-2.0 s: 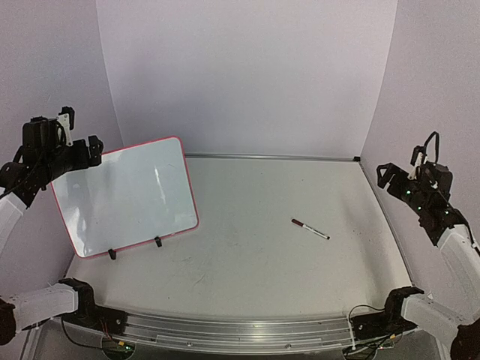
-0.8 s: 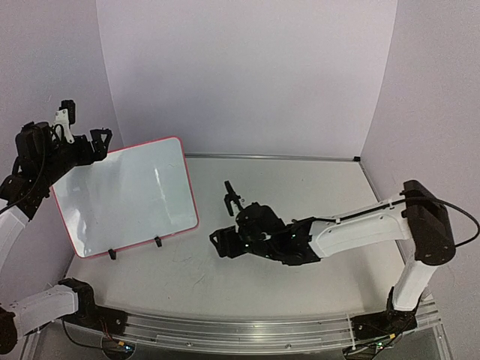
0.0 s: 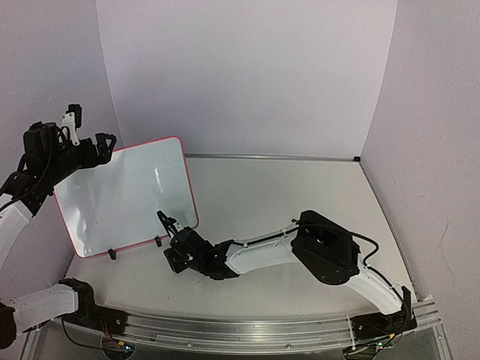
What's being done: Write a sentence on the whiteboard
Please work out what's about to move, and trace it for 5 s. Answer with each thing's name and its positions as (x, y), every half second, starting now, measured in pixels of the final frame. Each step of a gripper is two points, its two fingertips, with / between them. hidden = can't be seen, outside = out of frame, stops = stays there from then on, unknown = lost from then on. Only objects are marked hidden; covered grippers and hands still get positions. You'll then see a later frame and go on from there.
red-framed whiteboard: (126, 196) (126, 196) (126, 196) (122, 202) (127, 207) (151, 202) (193, 190) (215, 185) (221, 185) stops
right gripper: (164, 254)/(174, 247) (151, 250)/(163, 243) (153, 250)/(162, 241) (155, 250)/(161, 240) (164, 254)/(169, 243) (178, 260)/(182, 249) (202, 254)/(207, 246) (227, 245)/(233, 238) (248, 238)/(256, 233) (274, 234)/(282, 227) (304, 231)/(311, 223)

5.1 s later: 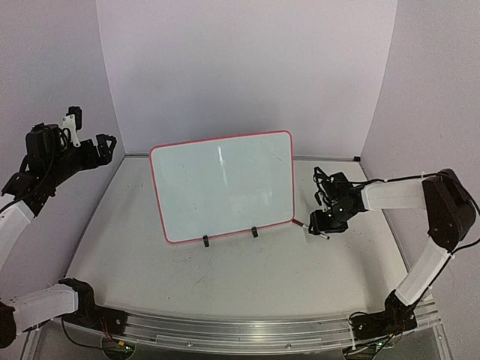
white marker: (312, 229) (312, 230) (310, 231) (306, 230) (279, 219) (230, 233) (222, 237) (221, 239) (222, 239) (222, 238) (225, 194)
dark red marker cap: (297, 222) (298, 222) (302, 220) (298, 217) (267, 203) (213, 217) (203, 222) (202, 223) (203, 223) (202, 224) (198, 188)
left gripper: (115, 139)/(108, 137) (115, 139)/(107, 137) (115, 139)/(107, 137) (122, 147)/(116, 144) (145, 178)/(143, 174) (180, 198)/(178, 194) (201, 214)/(199, 210) (205, 217)/(203, 213) (206, 221)/(205, 216) (203, 223)/(202, 219) (196, 188)/(196, 184)
right gripper: (310, 231)/(317, 222) (309, 232)/(315, 224) (308, 231)/(313, 228) (304, 230)/(308, 228) (281, 227)/(285, 223) (234, 239)/(237, 235) (225, 243)/(228, 239) (224, 245)/(227, 241) (223, 246)/(227, 241) (222, 244)/(227, 238) (224, 207)/(227, 202)

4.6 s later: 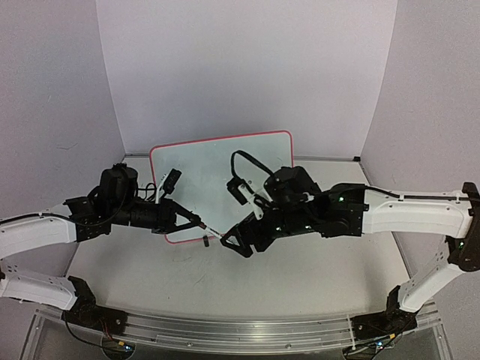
white marker: (221, 237) (227, 178) (229, 187) (233, 190) (232, 192) (232, 195) (232, 196) (232, 196) (252, 197) (263, 199) (267, 203)
dark red marker cap: (199, 224) (197, 175) (201, 182) (206, 184) (205, 187) (205, 189) (205, 188) (205, 188) (169, 165) (171, 219) (174, 251)
left gripper: (200, 223)/(199, 219) (195, 175)/(194, 172) (199, 182)/(198, 178) (204, 184)/(204, 181) (203, 187)/(203, 183) (203, 189)/(202, 185) (203, 188)/(203, 185) (203, 187)/(203, 184) (168, 166)/(166, 162) (172, 220)/(171, 216) (176, 253)/(175, 249)
right gripper: (221, 241)/(227, 235) (225, 194)/(227, 190) (221, 191)/(223, 185) (221, 190)/(222, 185) (221, 189)/(222, 185) (220, 191)/(222, 187) (219, 195)/(221, 191) (221, 196)/(222, 192) (248, 197)/(249, 193) (258, 200)/(260, 196) (262, 204)/(263, 201)

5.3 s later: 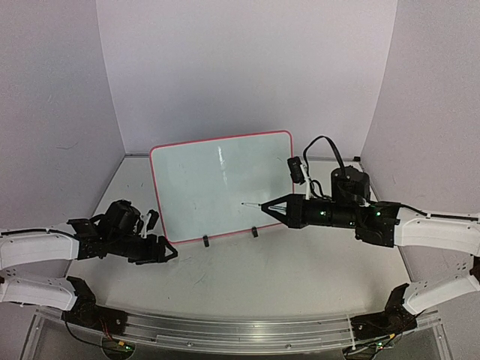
white marker: (267, 206) (267, 208) (259, 206) (233, 203) (211, 186) (197, 181) (187, 177) (184, 174) (180, 169) stops
left gripper: (177, 256)/(176, 251) (168, 245)/(165, 238) (155, 209)/(153, 204) (154, 184)/(153, 180) (155, 170)/(154, 167) stops
right gripper: (261, 209)/(262, 205) (260, 210)/(261, 206) (253, 208)/(253, 204) (228, 204)/(229, 200) (205, 187)/(206, 183) (191, 182)/(192, 178) (181, 178)/(182, 175) (178, 175)/(179, 172) (174, 170)/(174, 167) stops

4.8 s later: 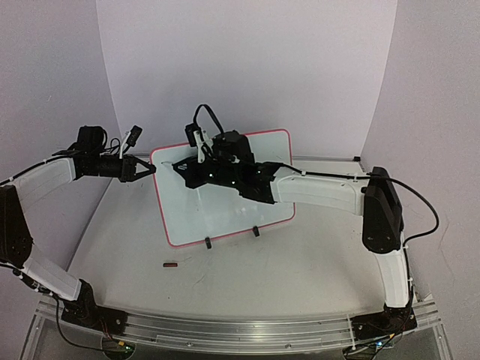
white marker: (178, 166) (178, 179) (179, 191) (184, 193) (189, 188) (189, 182) (186, 179) (184, 180) (185, 184) (187, 188) (187, 191)
right gripper: (173, 167)/(173, 164) (173, 181)/(173, 177) (175, 192)/(175, 188) (179, 194)/(179, 191) (183, 190)/(184, 186) (183, 184)/(184, 180) (180, 180)/(181, 177) (179, 182)/(180, 178) (180, 186)/(181, 182) (181, 189)/(182, 186) (182, 192)/(183, 188)

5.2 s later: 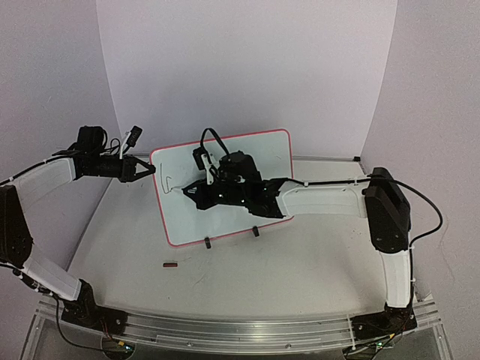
white marker: (187, 191) (187, 187) (187, 186) (187, 182) (187, 178) (187, 171) (186, 172) (187, 176) (188, 188) (190, 193) (193, 183)
right gripper: (182, 191)/(183, 187) (181, 189)/(182, 185) (181, 187)/(182, 183) (181, 183)/(182, 180) (181, 180)/(181, 176) (181, 173)/(182, 169) (181, 174)/(182, 170) (182, 178)/(182, 174) (183, 189)/(184, 185) (185, 194)/(186, 190) (187, 184)/(188, 180)

